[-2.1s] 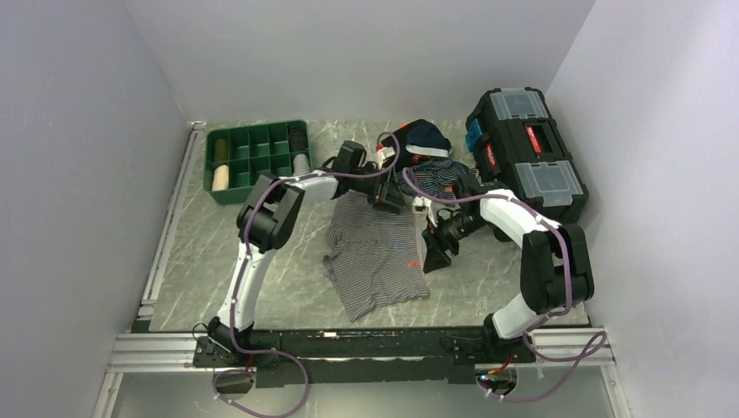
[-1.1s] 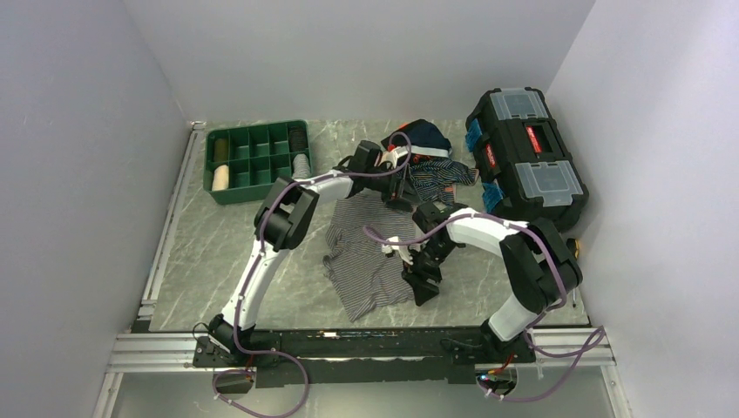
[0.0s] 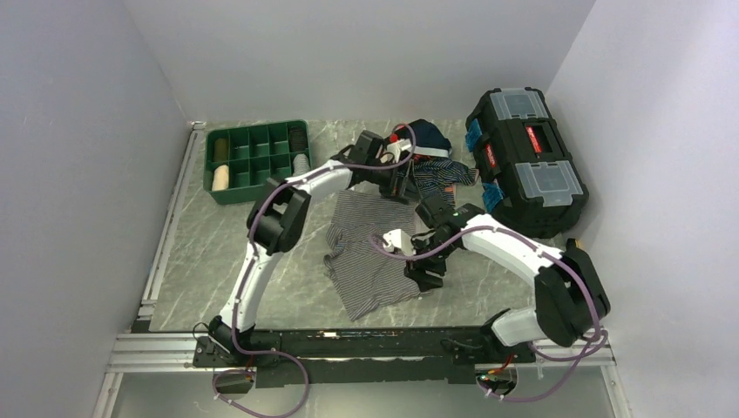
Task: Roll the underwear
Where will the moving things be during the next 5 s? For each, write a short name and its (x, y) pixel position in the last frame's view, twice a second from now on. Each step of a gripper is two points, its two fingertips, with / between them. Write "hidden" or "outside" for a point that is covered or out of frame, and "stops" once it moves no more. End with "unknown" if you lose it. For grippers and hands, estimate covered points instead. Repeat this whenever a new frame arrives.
grey striped underwear: (375, 252) (375, 252) (375, 252) (375, 252) (375, 252) (372, 251) (372, 251) (372, 251) (372, 251) (372, 245) (372, 236)
robot's left gripper: (408, 202)/(423, 202) (358, 198)/(371, 214) (316, 205)/(333, 225) (305, 221)/(321, 244) (307, 249)/(315, 280) (350, 283)/(344, 313) (364, 301)/(357, 325) (357, 306)/(351, 325) (356, 313)/(354, 317) (348, 319)/(348, 319) (344, 237)/(344, 237)
robot's right gripper: (421, 290)/(420, 271) (422, 295)/(420, 279) (425, 302)/(423, 290) (423, 294)/(423, 294) (411, 283)/(411, 283) (412, 277)/(412, 276) (412, 277)/(412, 277) (413, 278)/(413, 278) (413, 278)/(413, 278) (422, 287)/(422, 287) (421, 243)/(421, 243)

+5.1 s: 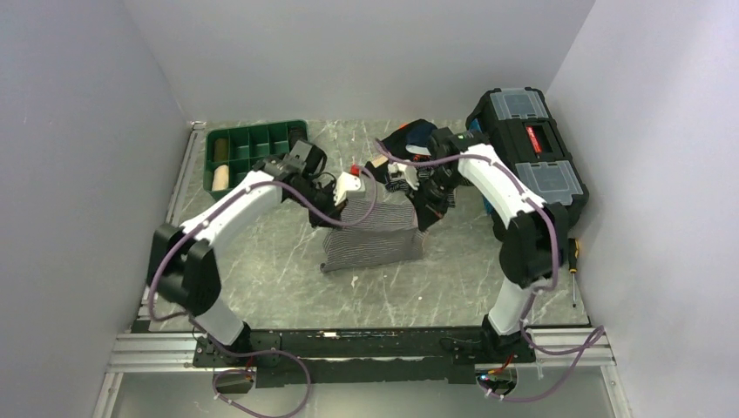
robot's left gripper: (341, 228)/(341, 228) (337, 209)/(337, 209) (335, 215)/(335, 215) (332, 217)/(332, 217) (335, 204)/(335, 204) (334, 207)/(335, 208) stops
robot's right gripper: (421, 229)/(421, 229) (417, 213)/(417, 213) (410, 211)/(410, 211) (406, 211)/(406, 211) (411, 205)/(411, 204) (410, 204)/(414, 197) (408, 206)/(413, 198) (400, 208)/(407, 202) stops

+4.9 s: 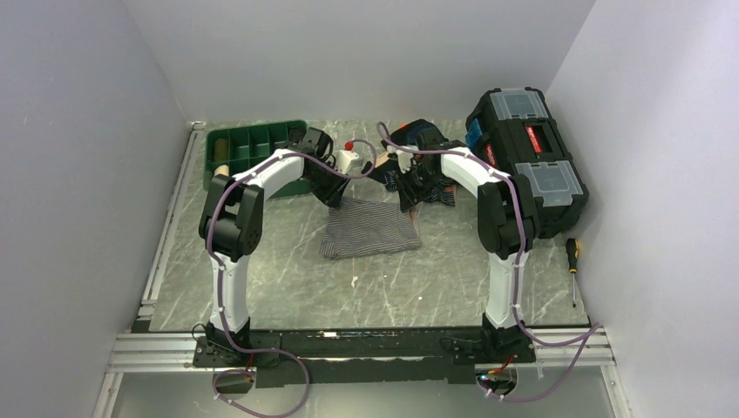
robot's left gripper: (335, 203)/(340, 208) (336, 204)/(339, 207) (340, 206)/(340, 206) (342, 199)/(342, 199) (340, 196)/(340, 196) (333, 195)/(340, 203) (323, 197)/(339, 214) (337, 247)/(345, 259) (336, 250)/(345, 261) (330, 247)/(340, 262) (318, 231)/(329, 248)
robot's right gripper: (402, 210)/(408, 206) (403, 210)/(404, 210) (409, 207)/(409, 207) (415, 209)/(415, 209) (409, 210)/(412, 209) (412, 208)/(419, 204) (412, 208)/(419, 201) (402, 248)/(404, 242) (406, 257)/(409, 253) (409, 255)/(413, 251) (402, 229)/(406, 223)

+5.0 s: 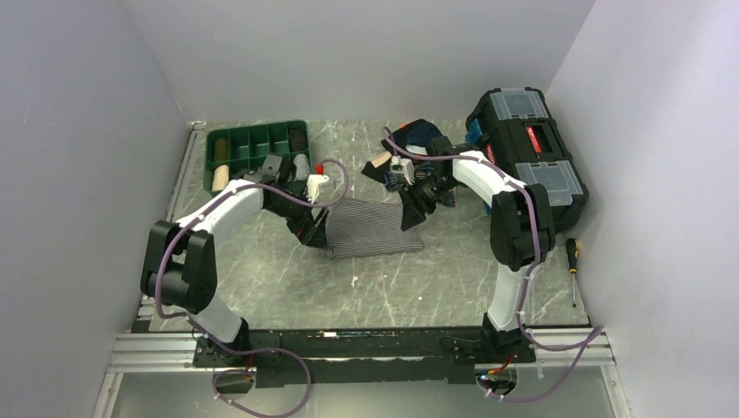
grey striped underwear: (372, 229) (372, 229) (372, 229) (386, 245) (403, 265) (408, 268) (409, 265) (399, 268) (385, 274) (378, 273) (374, 265)
robot's left gripper: (317, 231)/(329, 247) (300, 216)/(317, 236) (272, 214)/(293, 233) (265, 213)/(287, 231) (265, 212)/(287, 230) (262, 211)/(285, 227) (255, 210)/(279, 225) (234, 208)/(261, 219) (231, 206)/(258, 218) stops
robot's right gripper: (402, 229)/(406, 223) (380, 243)/(383, 235) (369, 247)/(372, 240) (399, 275)/(400, 265) (422, 265)/(424, 252) (387, 258)/(388, 249) (380, 258)/(380, 250) (353, 275)/(351, 265) (349, 273)/(346, 257) (381, 240)/(383, 231) (373, 237)/(375, 230)

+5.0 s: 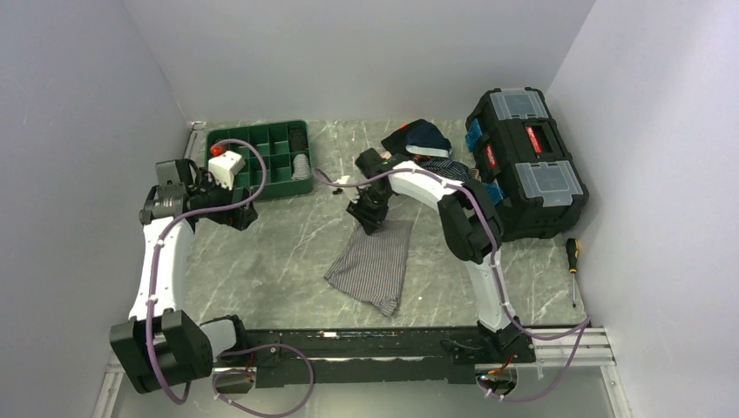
grey striped underwear: (374, 264) (360, 268) (349, 269) (350, 266) (369, 261) (393, 257) (395, 254) (380, 248) (366, 252) (358, 256) (358, 256)
robot's left gripper: (228, 202)/(256, 214) (199, 204)/(233, 216) (191, 205)/(226, 211) (205, 200)/(236, 206) (224, 195)/(253, 209) (249, 199)/(273, 218) (236, 199)/(265, 211) (196, 202)/(231, 209) (196, 201)/(230, 209) (260, 209)/(281, 234) (273, 211)/(291, 237)
robot's right gripper: (367, 234)/(370, 228) (316, 261)/(315, 248) (348, 267)/(346, 249) (384, 283)/(384, 272) (419, 258)/(420, 246) (411, 253)/(412, 236) (362, 251)/(365, 239) (332, 248)/(336, 236) (323, 270)/(325, 251) (385, 292)/(386, 271) (389, 294)/(390, 273)

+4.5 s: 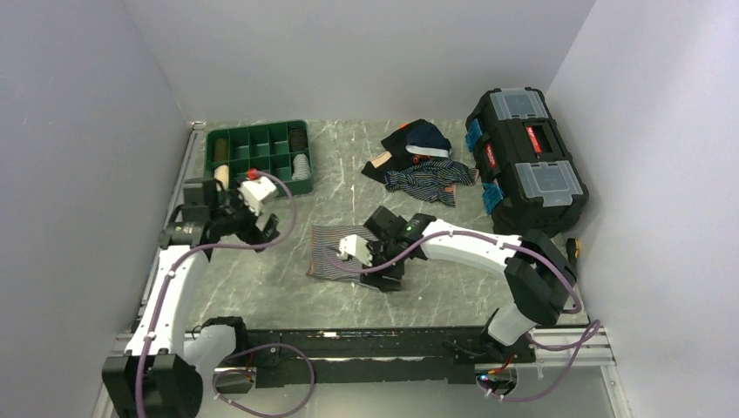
robot's left gripper: (257, 208)/(278, 232) (273, 211)/(291, 237) (271, 208)/(290, 234) (287, 230)/(296, 258) (330, 264)/(323, 289) (330, 271)/(323, 290) (325, 278)/(323, 283) (327, 288)/(327, 288) (328, 272)/(328, 272) (329, 255)/(329, 255) (328, 256)/(328, 256)
robot's right gripper: (382, 290)/(383, 269) (389, 294)/(390, 273) (388, 287)/(388, 277) (398, 279)/(398, 278) (401, 280)/(401, 280) (402, 280)/(402, 280) (402, 281)/(402, 280) (406, 293)/(407, 292) (409, 268)/(409, 268) (407, 249)/(407, 248) (404, 247)/(405, 245)

